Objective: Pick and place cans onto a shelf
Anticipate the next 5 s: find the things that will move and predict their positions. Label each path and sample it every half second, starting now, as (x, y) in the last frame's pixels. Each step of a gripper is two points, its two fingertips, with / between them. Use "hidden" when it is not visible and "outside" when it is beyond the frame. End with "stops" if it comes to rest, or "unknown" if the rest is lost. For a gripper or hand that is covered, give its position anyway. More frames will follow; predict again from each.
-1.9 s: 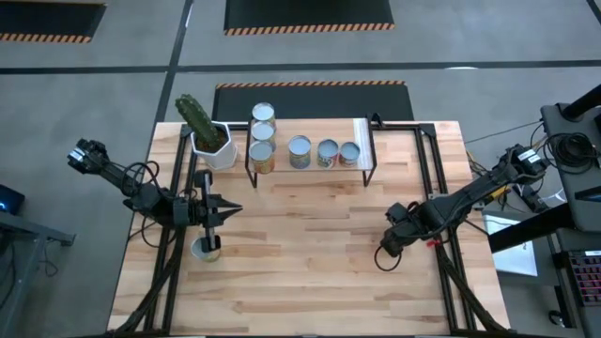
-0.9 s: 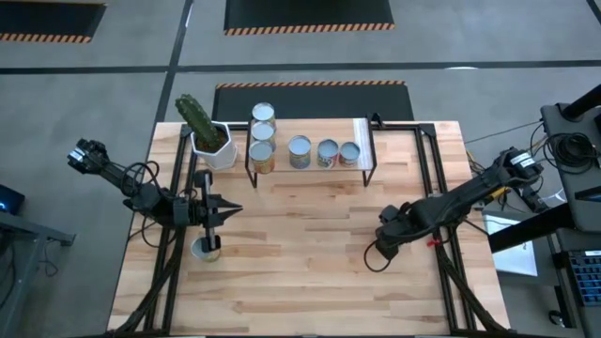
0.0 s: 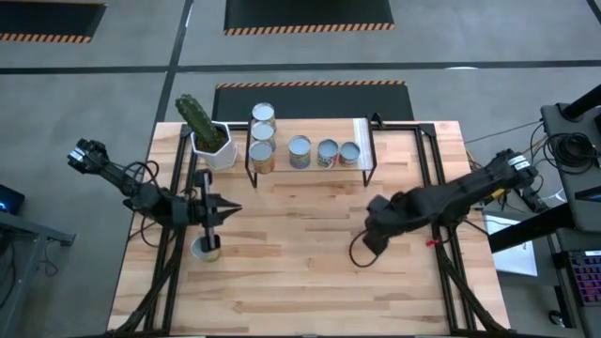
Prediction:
robot's right gripper: (375, 239)/(386, 227) (348, 177)/(358, 162) (344, 121)/(354, 108) (346, 125)/(354, 113) (343, 129)/(353, 115) (344, 126)/(355, 111) (345, 123)/(351, 112) (345, 121)/(346, 120) (343, 130)/(343, 130) stops

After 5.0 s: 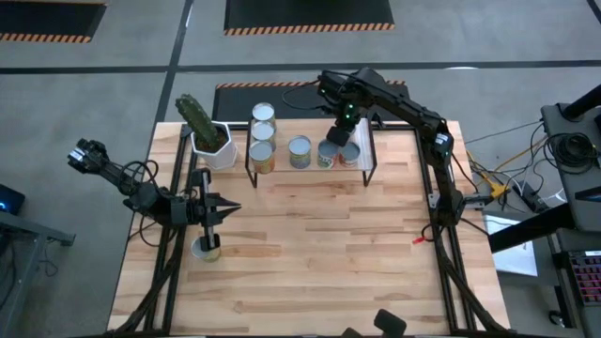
robot's left gripper: (240, 206)/(240, 206) (240, 206)/(240, 206) (240, 206)/(240, 206) (240, 206)/(240, 206) (241, 207)/(241, 207) (252, 217)/(252, 217) (271, 226)/(271, 226) (230, 255)/(230, 255) (202, 253)/(215, 257) (190, 244)/(213, 250) (191, 239)/(214, 246)
robot's right gripper: (344, 129)/(344, 129) (344, 129)/(344, 129) (345, 130)/(345, 130) (348, 126)/(348, 126) (337, 134)/(338, 134) (331, 184)/(331, 184) (338, 201)/(338, 200) stops

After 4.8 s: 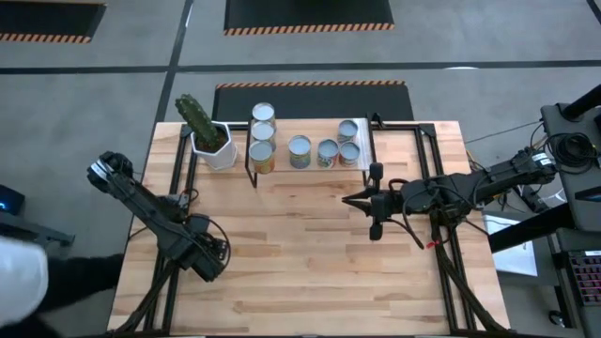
can with yellow-green label: hidden hidden (259, 238) (276, 188) (292, 129) (298, 112) (297, 121) (295, 126) stops
robot's left gripper: (188, 240)/(211, 246) (195, 241)/(215, 246) (217, 241)/(234, 251) (265, 175)/(275, 197) (292, 105)/(300, 129) (293, 95)/(301, 114) (296, 103)/(303, 121) (294, 104)/(302, 123) (295, 101)/(300, 121) (295, 104)/(295, 105) (298, 114)/(298, 114)

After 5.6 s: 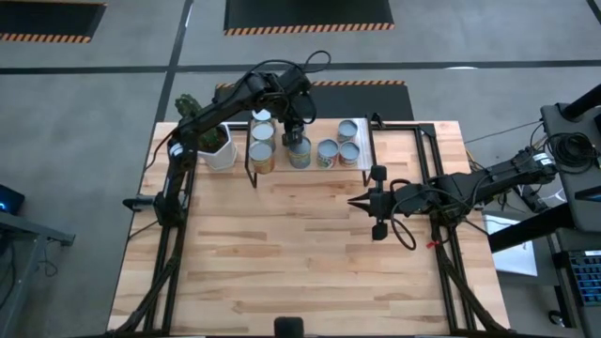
robot's left gripper: (302, 124)/(302, 124) (297, 122)/(297, 122) (281, 128)/(281, 128) (283, 129)/(283, 129) (285, 126)/(285, 126) (298, 129)/(298, 129) (319, 168)/(319, 168) (292, 243)/(292, 243) (256, 224)/(256, 224) (244, 207)/(244, 207) (245, 208)/(245, 208)
robot's right gripper: (348, 202)/(348, 202) (348, 202)/(348, 202) (348, 202)/(348, 202) (348, 202)/(348, 202) (348, 202)/(348, 202) (348, 202)/(348, 202) (350, 203)/(350, 203) (345, 203)/(345, 202) (330, 172)/(330, 172) (298, 127)/(298, 127) (289, 122)/(289, 122)

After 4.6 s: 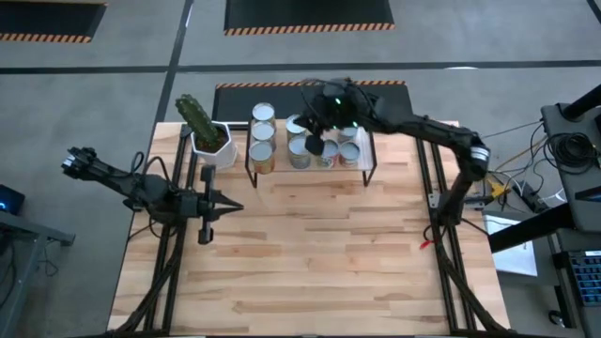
robot's left gripper: (244, 207)/(244, 207) (245, 208)/(245, 208) (245, 208)/(245, 208) (245, 208)/(245, 208) (245, 208)/(245, 208) (245, 210)/(245, 210) (234, 204)/(234, 204) (222, 189)/(222, 189) (225, 203)/(225, 203) (229, 216)/(229, 216) (232, 219)/(232, 219)
robot's right gripper: (295, 122)/(295, 122) (289, 124)/(289, 124) (295, 124)/(295, 124) (298, 125)/(298, 125) (299, 122)/(299, 122) (306, 145)/(306, 145) (334, 191)/(334, 191) (351, 194)/(351, 194) (361, 181)/(361, 181) (370, 185)/(370, 185) (382, 188)/(382, 188)

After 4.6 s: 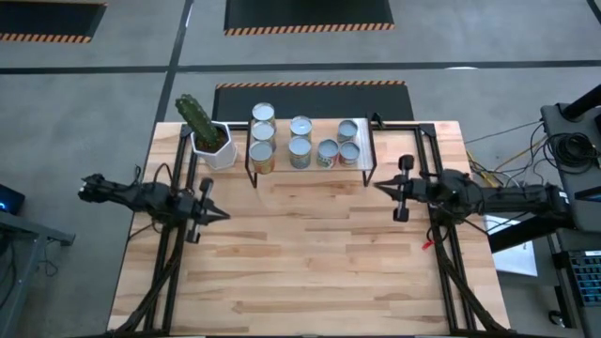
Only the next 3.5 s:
robot's right gripper: (373, 184)/(373, 184) (382, 189)/(382, 189) (382, 196)/(382, 195) stops

